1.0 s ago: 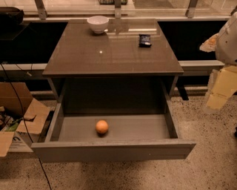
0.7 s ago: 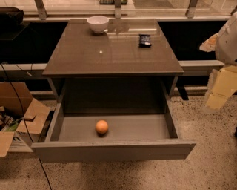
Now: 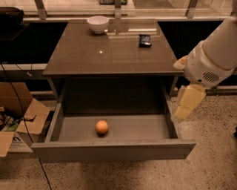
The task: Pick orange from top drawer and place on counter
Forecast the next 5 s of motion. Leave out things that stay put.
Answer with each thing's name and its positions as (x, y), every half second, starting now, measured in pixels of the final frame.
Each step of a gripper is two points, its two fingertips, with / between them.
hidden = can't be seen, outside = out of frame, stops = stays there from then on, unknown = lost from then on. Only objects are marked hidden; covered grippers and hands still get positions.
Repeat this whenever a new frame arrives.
orange: (102, 127) (102, 127) (102, 127) (102, 127) (102, 127) (102, 127) (102, 127) (102, 127) (102, 127) (102, 126) (103, 121)
robot gripper: (176, 120)/(174, 66) (160, 122)/(159, 73) (152, 124)/(151, 79) (146, 126)/(145, 84) (134, 130)/(137, 90) (123, 132)/(128, 95) (111, 133)/(118, 97) (104, 134)/(111, 100) (98, 136)/(107, 105) (97, 132)/(103, 113) (99, 128)/(103, 116)

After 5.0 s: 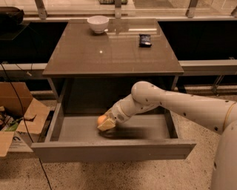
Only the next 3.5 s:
orange: (103, 121) (108, 112) (116, 98) (123, 78) (126, 67) (127, 60) (129, 54) (130, 53)
robot gripper: (99, 128)/(103, 116) (104, 120)/(107, 108) (111, 106)/(115, 93) (118, 86)/(122, 72) (121, 74)/(125, 61) (122, 67)/(127, 55) (124, 60)/(128, 49) (125, 61)/(130, 49)

